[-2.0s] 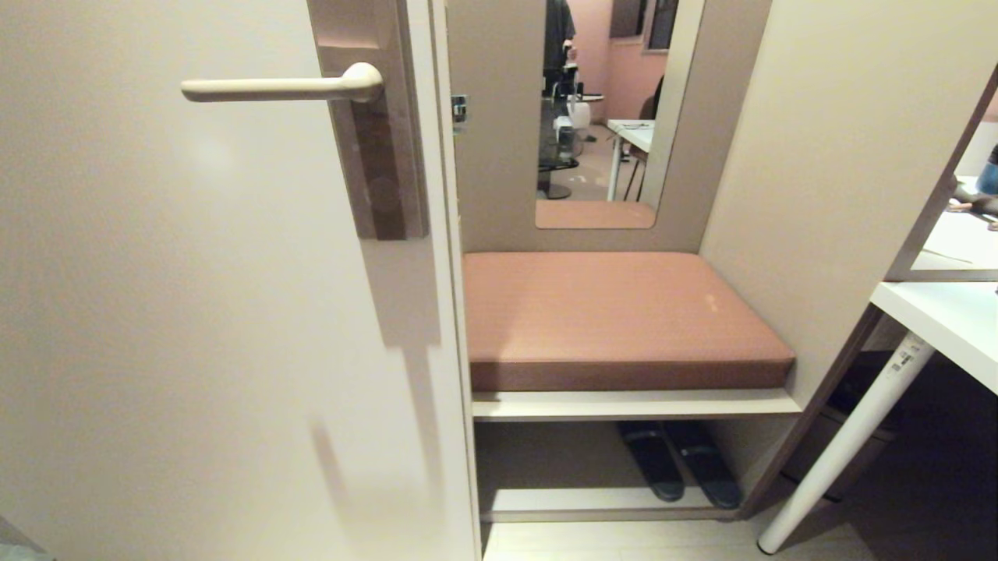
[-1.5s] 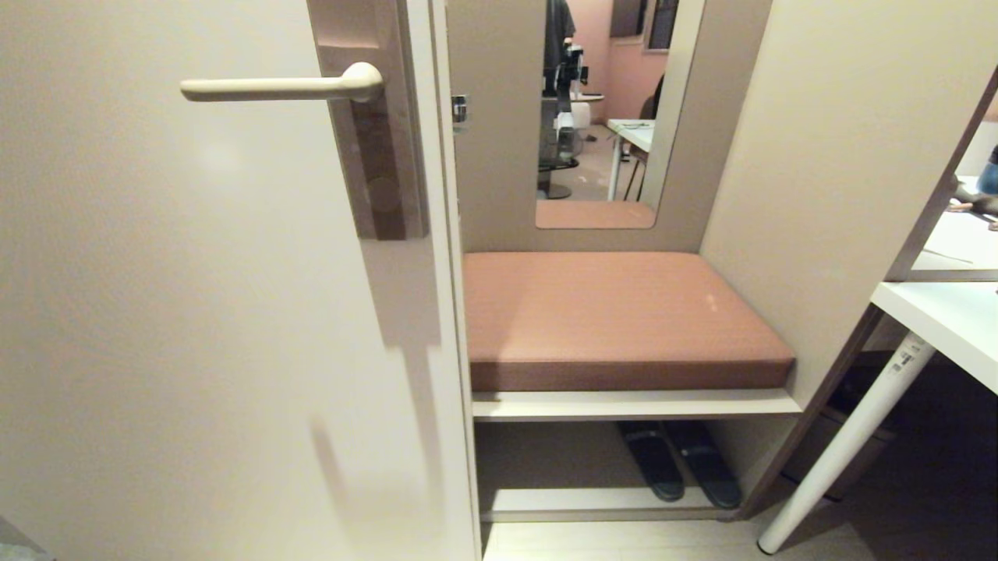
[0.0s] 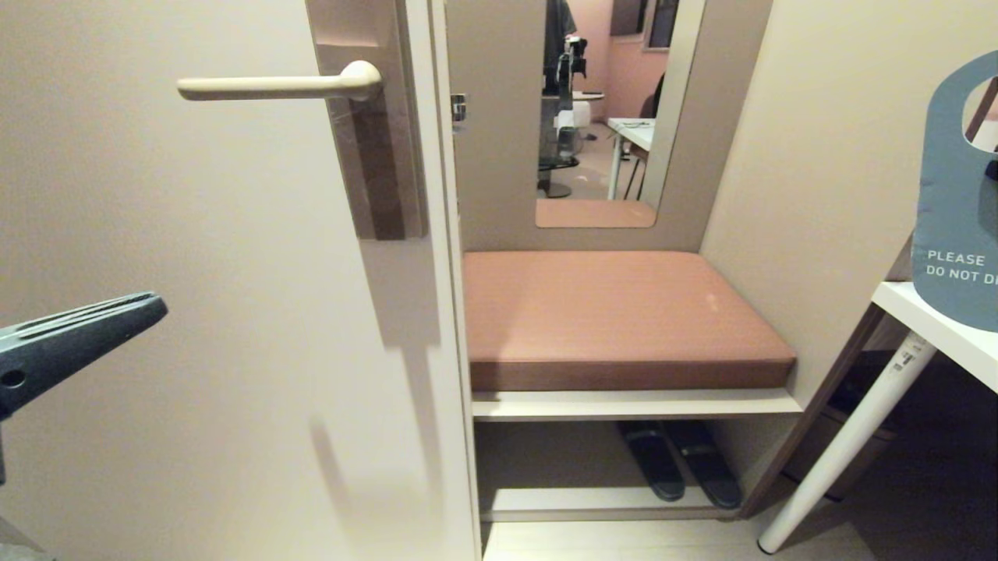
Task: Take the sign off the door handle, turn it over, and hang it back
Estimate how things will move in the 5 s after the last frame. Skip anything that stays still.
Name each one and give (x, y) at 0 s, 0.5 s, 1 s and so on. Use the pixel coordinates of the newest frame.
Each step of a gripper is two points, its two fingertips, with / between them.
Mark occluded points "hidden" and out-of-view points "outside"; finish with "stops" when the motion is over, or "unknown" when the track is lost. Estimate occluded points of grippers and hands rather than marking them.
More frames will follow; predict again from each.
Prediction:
blue do-not-disturb sign: (990, 192) (953, 192) (884, 176) (800, 138) (714, 119) (644, 142) (622, 155) (601, 148) (581, 140) (553, 137) (516, 140)
robot's left gripper: (163, 308)/(164, 308) (280, 255)/(281, 256) (346, 258)/(346, 259) (375, 241)/(376, 241) (376, 233)/(376, 234) (394, 239)/(395, 239) (407, 229)/(416, 238) (425, 241)/(448, 281) (439, 243)/(469, 296) (461, 247)/(498, 314) (479, 246)/(520, 325)
robot's right gripper: (988, 160)/(990, 160) (939, 170)/(940, 169) (859, 156)/(859, 155) (764, 126)/(764, 126) (684, 80)/(684, 81) (613, 113)/(613, 113) (602, 135)/(603, 135) (604, 116)/(604, 116) (573, 70)/(574, 71) (516, 93)/(517, 94) (458, 95)/(459, 96)

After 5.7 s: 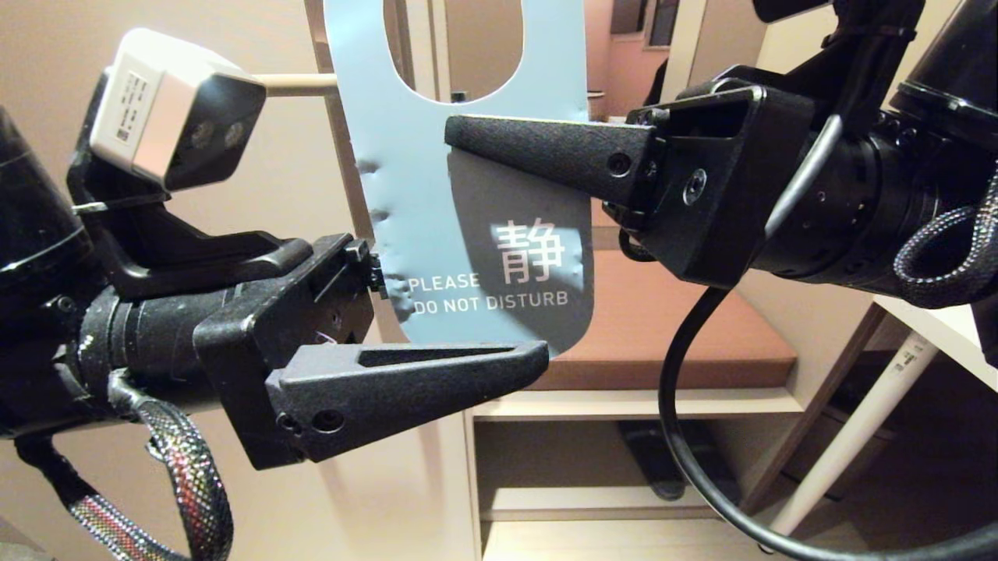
blue do-not-disturb sign: (466, 143) (447, 145) (435, 145) (428, 158) (423, 170) (421, 171) (411, 176) (377, 185) (296, 165) (200, 154) (103, 171)
robot's left gripper: (501, 264)/(549, 360) (509, 267)/(560, 369) (508, 268)/(559, 371) (514, 270)/(542, 325) (523, 289)/(524, 292) (522, 290)/(524, 292) (520, 291)/(521, 294) (494, 325)/(495, 328) (405, 270)/(406, 271) (320, 240)/(320, 241) (246, 265)/(245, 267)
robot's right gripper: (436, 116)/(437, 116) (413, 118)/(415, 118) (405, 117)/(407, 117) (404, 124)/(406, 124) (401, 131)/(403, 131) (400, 133)/(402, 133) (381, 140)/(418, 138) (370, 102)/(438, 115) (417, 10)/(493, 64) outside/(568, 33) outside/(646, 1)

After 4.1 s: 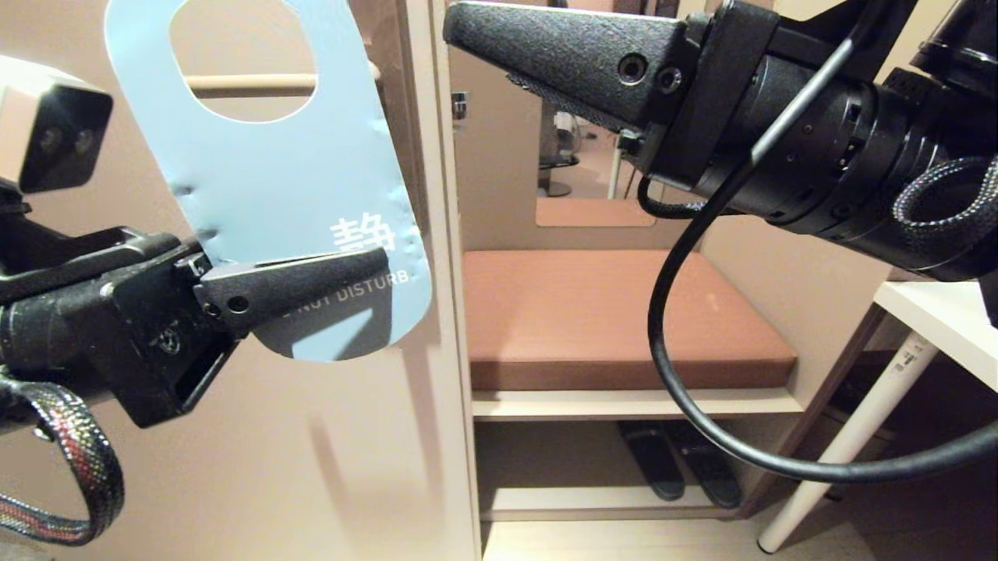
blue do-not-disturb sign: (271, 157) (174, 153) (95, 173) (64, 177) (54, 195) (38, 221) (20, 250) (15, 264) (18, 252) (18, 259) (28, 261)
robot's left gripper: (383, 259)/(383, 260) (301, 250)/(301, 251) (227, 262)/(225, 264) (191, 256)/(190, 258) (188, 278)/(186, 280) (172, 283)/(171, 286) (131, 298)/(129, 301) (127, 295)/(125, 298) (122, 286)/(122, 288) (116, 307)/(118, 308) (122, 304)/(123, 304)
robot's right gripper: (438, 1)/(509, 58) outside/(587, 22) outside/(663, 2) (777, 157)/(778, 157) (914, 318)/(915, 317) (989, 455)/(991, 455) outside outside outside stops

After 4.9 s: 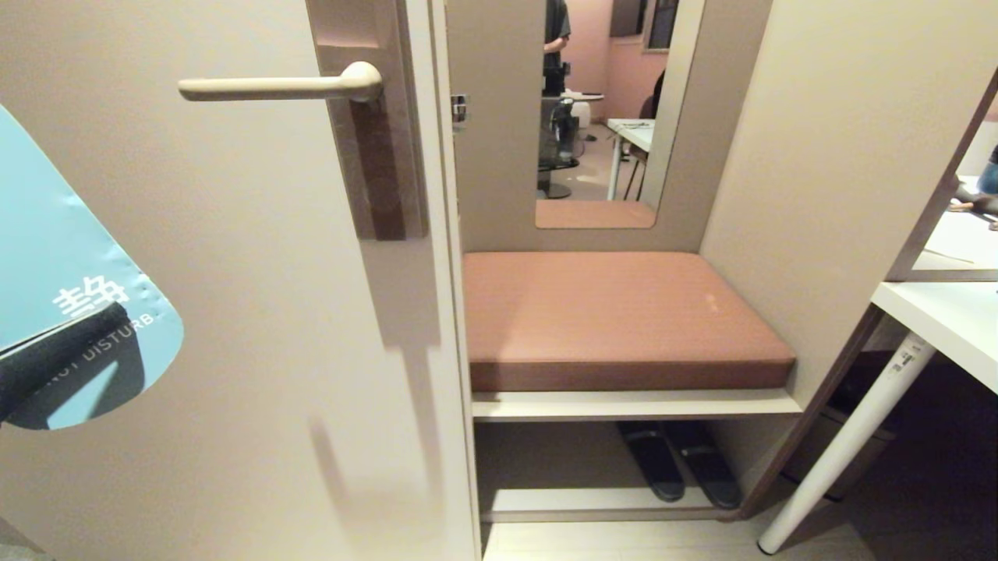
blue do-not-disturb sign: (25, 262) (37, 260) (50, 257) (64, 249) (81, 220) (101, 185) (132, 165) (158, 156) (178, 152) (196, 148) (209, 146)
robot's left gripper: (121, 310)/(122, 311) (128, 294)/(130, 294) (136, 306)/(138, 307) (130, 312)/(133, 313) (139, 270)/(142, 271) (161, 242)/(164, 242) (186, 219)/(189, 219) (212, 212)/(215, 212) (228, 205)/(231, 205) (242, 202)/(244, 202) (257, 204)/(259, 204)

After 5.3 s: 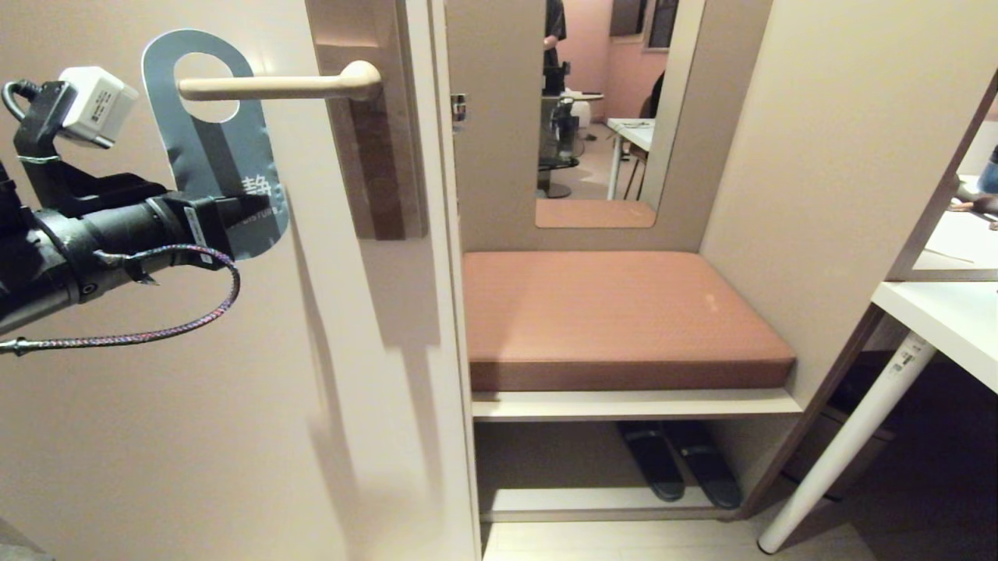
blue do-not-disturb sign: (215, 146) (225, 143) (244, 147) (267, 154) (284, 162) (298, 168) stops
robot's left gripper: (262, 202)/(265, 203) (270, 201)/(272, 201) (289, 207)/(292, 208) (314, 211)/(316, 212) (327, 217)/(329, 218) (343, 227)/(346, 228) (351, 234)/(353, 235) (353, 233)/(356, 233) (346, 232)/(353, 233) (321, 226)/(379, 237) (292, 230)/(373, 246)

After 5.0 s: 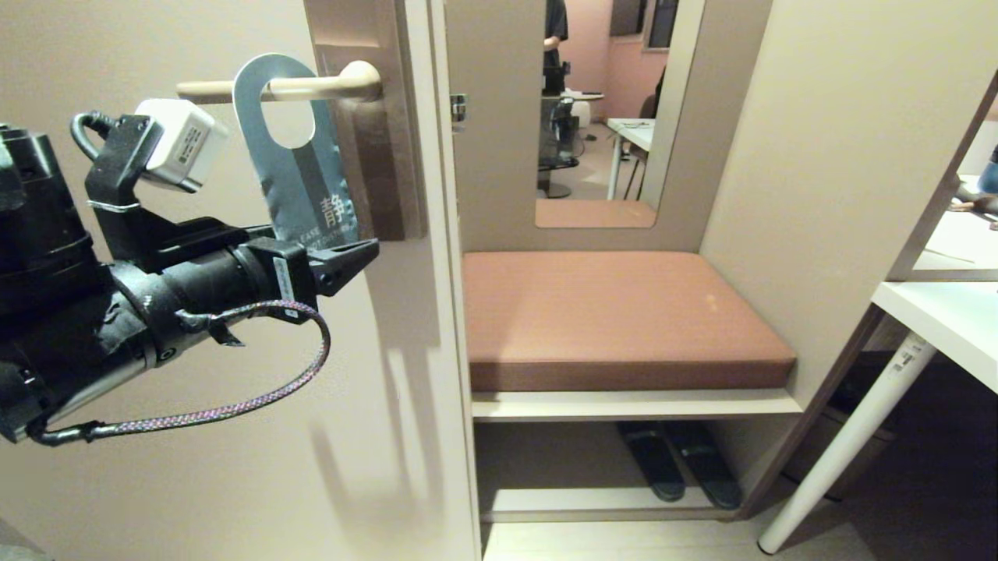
blue do-not-disturb sign: (296, 168) (296, 168) (296, 168) (297, 168) (298, 168) (298, 168) (297, 168) (305, 167) (315, 164) (332, 161) (352, 159)
robot's left gripper: (292, 230)/(373, 246) (243, 242)/(338, 261) (202, 244)/(306, 263) (206, 248)/(255, 255) (213, 238)/(215, 238) (249, 210)/(251, 210) (278, 205)/(280, 205) (300, 198)/(302, 198) (315, 197)/(317, 197) (330, 183)/(332, 183) (353, 180)/(355, 181)

